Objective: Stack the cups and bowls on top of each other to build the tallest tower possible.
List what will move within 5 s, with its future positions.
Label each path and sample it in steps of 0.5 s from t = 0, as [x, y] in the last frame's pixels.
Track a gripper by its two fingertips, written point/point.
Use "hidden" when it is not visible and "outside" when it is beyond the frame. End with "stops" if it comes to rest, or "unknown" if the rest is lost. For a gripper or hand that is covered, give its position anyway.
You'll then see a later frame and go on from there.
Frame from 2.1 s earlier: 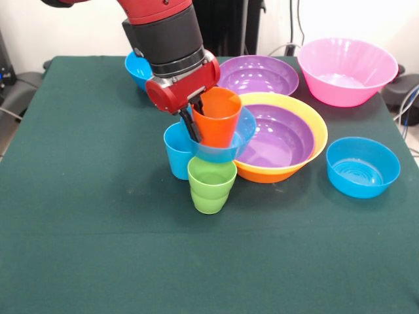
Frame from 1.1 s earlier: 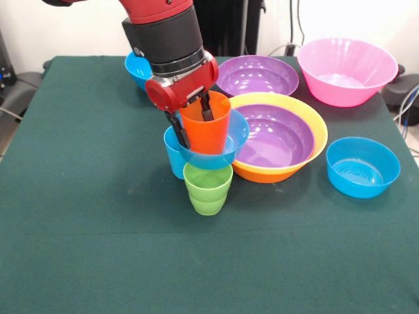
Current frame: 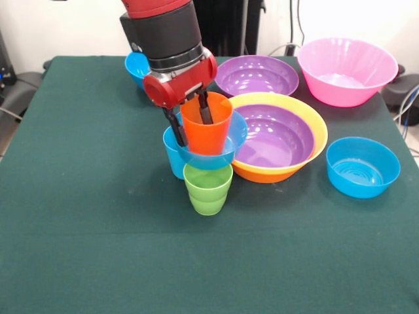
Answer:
gripper: [208, 126]/[190, 139] [198, 112]/[178, 124] [186, 91]/[165, 102] [182, 67]/[162, 78] [141, 40]/[117, 54] [68, 47]/[39, 60] [43, 89]/[11, 102] [63, 116]/[33, 132] [71, 120]/[41, 136] [63, 123]/[33, 139] [56, 125]/[24, 141]

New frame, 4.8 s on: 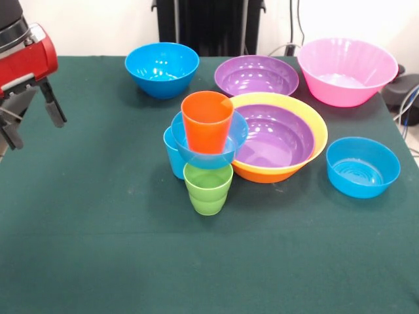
gripper: [59, 124]/[28, 140] [56, 126]/[25, 142] [68, 128]/[37, 145] [103, 112]/[74, 129] [126, 77]/[100, 94] [118, 53]/[95, 71] [126, 60]/[105, 79] [131, 78]/[110, 96] [141, 80]/[122, 99] [157, 74]/[140, 92] [157, 58]/[141, 75]

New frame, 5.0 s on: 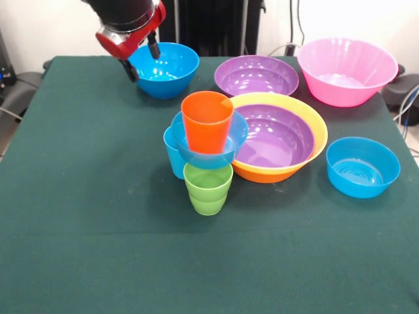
gripper: [156, 57]/[141, 74] [150, 56]/[136, 72] [141, 77]/[126, 91] [143, 80]/[128, 93] [148, 80]/[132, 93] [148, 76]/[133, 89] [152, 71]/[138, 84] [156, 73]/[142, 87] [166, 78]/[154, 92] [173, 80]/[162, 94] [166, 87]/[166, 87]

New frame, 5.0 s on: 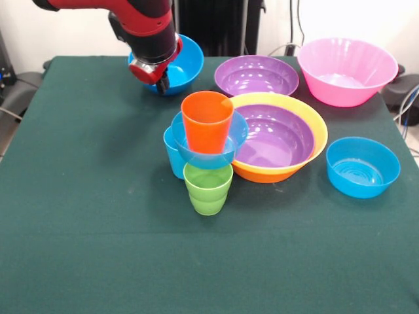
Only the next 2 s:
gripper: [166, 87]/[166, 87] [166, 87]/[166, 87] [167, 84]/[163, 90] [170, 80]/[159, 94] [168, 79]/[157, 93]

